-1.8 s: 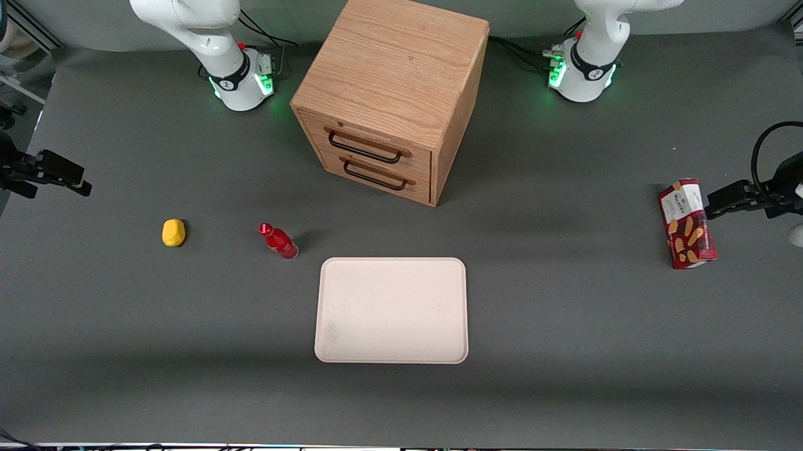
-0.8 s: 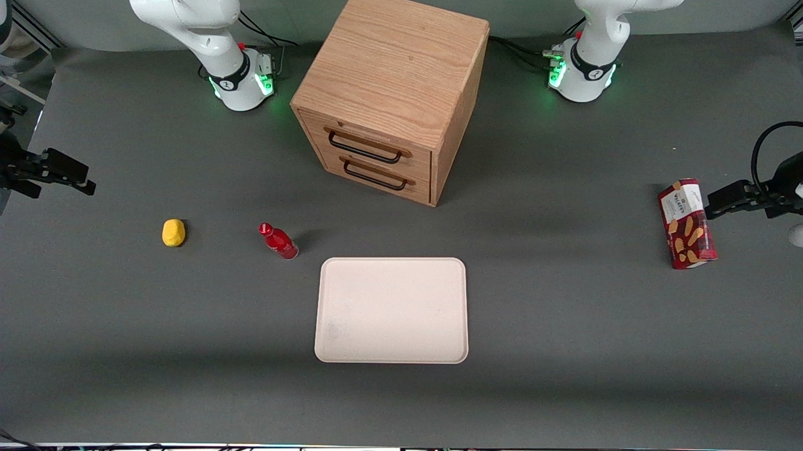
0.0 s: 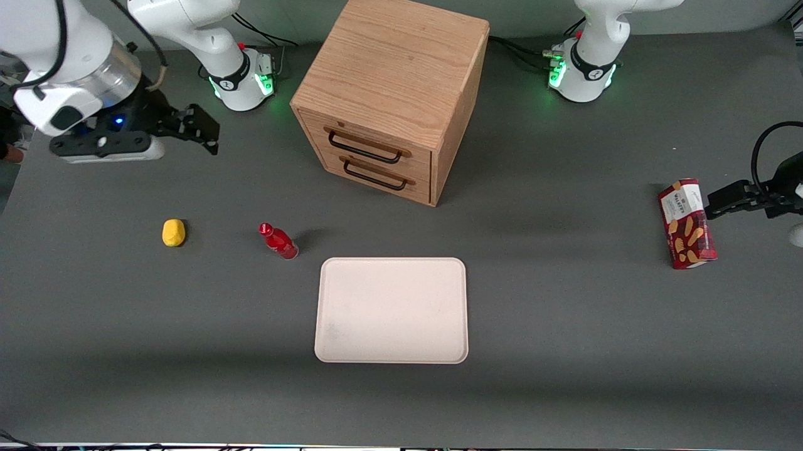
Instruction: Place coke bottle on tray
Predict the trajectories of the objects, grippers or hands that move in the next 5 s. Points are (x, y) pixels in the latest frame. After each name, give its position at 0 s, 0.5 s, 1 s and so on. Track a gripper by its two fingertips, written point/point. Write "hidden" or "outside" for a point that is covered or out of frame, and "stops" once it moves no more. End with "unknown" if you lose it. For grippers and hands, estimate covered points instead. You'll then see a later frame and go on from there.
red coke bottle: (279, 242) (279, 242) (279, 242) (279, 242) (279, 242) (279, 242) (279, 242) (280, 242) (275, 237) (250, 222) (260, 231)
gripper: (164, 154)/(215, 151) (172, 147)/(221, 139) (180, 159)/(229, 150) (210, 200)/(254, 193) (232, 225)/(272, 218) (244, 233)/(281, 227) (251, 237)/(286, 232) (264, 237)/(277, 235) (261, 234)/(273, 232) (228, 218)/(242, 217) (196, 195)/(212, 193)

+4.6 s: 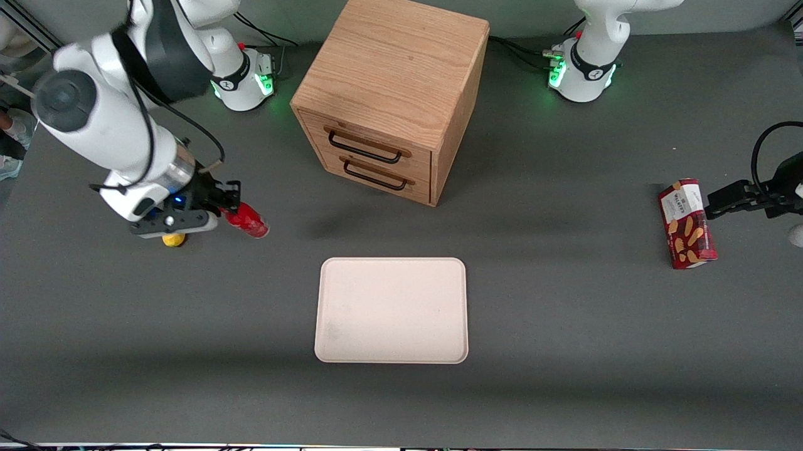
red coke bottle: (245, 219) (263, 233) (282, 246) (304, 261) (315, 275) (327, 300) (329, 305) stops
gripper: (221, 213)/(236, 211) (196, 196)/(212, 194) (220, 229)/(236, 227) (284, 255)/(299, 255) (294, 270)/(309, 270) (310, 296)/(324, 296) (315, 307)/(328, 307) (314, 305)/(330, 306) (299, 303)/(338, 304) (253, 246)/(299, 248) (184, 196)/(233, 199)

